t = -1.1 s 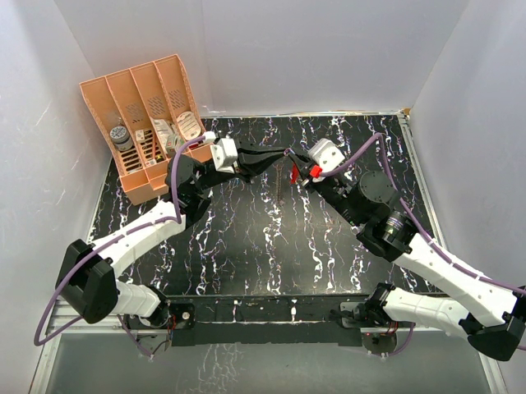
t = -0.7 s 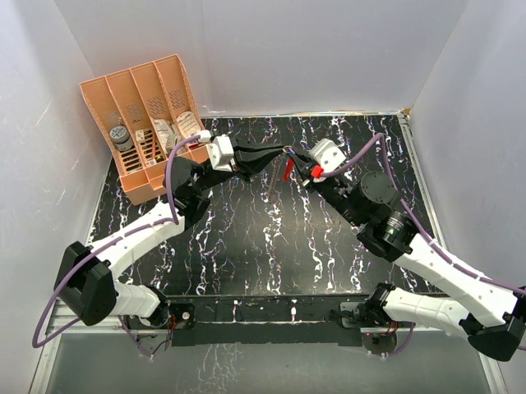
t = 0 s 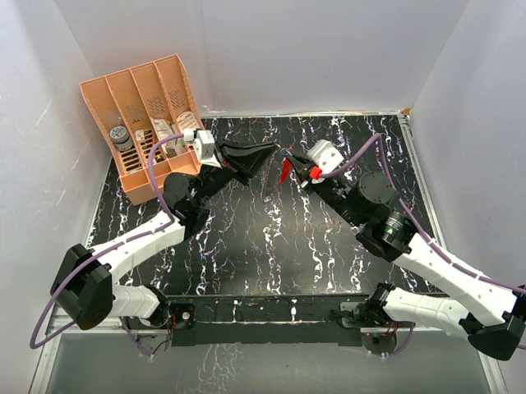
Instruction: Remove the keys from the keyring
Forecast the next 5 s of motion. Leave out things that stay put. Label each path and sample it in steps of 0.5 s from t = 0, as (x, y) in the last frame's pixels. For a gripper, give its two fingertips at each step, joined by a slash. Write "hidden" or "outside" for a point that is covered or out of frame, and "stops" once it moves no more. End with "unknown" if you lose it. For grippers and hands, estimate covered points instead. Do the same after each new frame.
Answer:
metal keyring with red handle: (275, 174) (285, 177) (277, 178) (278, 178) (279, 178) (280, 178) (280, 181) (280, 181) (278, 172) (281, 164) (276, 164)
robot's left gripper: (274, 142)/(274, 142) (276, 144)/(279, 149) (274, 140)/(280, 149) (270, 141)/(275, 150) (276, 145)/(280, 154) (277, 145)/(281, 153) (281, 148)/(284, 155) (287, 153)/(288, 156) (287, 150)/(287, 152) (280, 138)/(281, 139) (275, 133)/(276, 134)

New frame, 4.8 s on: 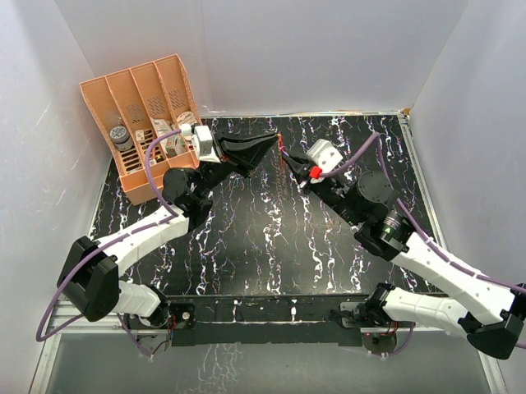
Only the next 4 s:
metal keyring with red handle: (281, 165) (266, 168) (256, 195) (259, 218) (255, 215) (253, 209) stops
small key with blue tag: (284, 153) (282, 156) hidden hidden hidden hidden (309, 195) stops
robot's left gripper: (277, 134)/(277, 135) (264, 146)/(265, 147) (259, 181)/(259, 182) (259, 195)/(259, 195) (251, 188)/(252, 188) (252, 182)/(257, 184) (244, 172)/(265, 180) (226, 164)/(251, 171) (189, 165)/(219, 167)
robot's right gripper: (281, 153)/(281, 152) (289, 150)/(289, 150) (324, 144)/(324, 144) (321, 169)/(321, 169) (315, 188)/(315, 188) (311, 189)/(312, 189) (304, 190)/(313, 189) (312, 173)/(323, 171) (353, 166)/(369, 170)

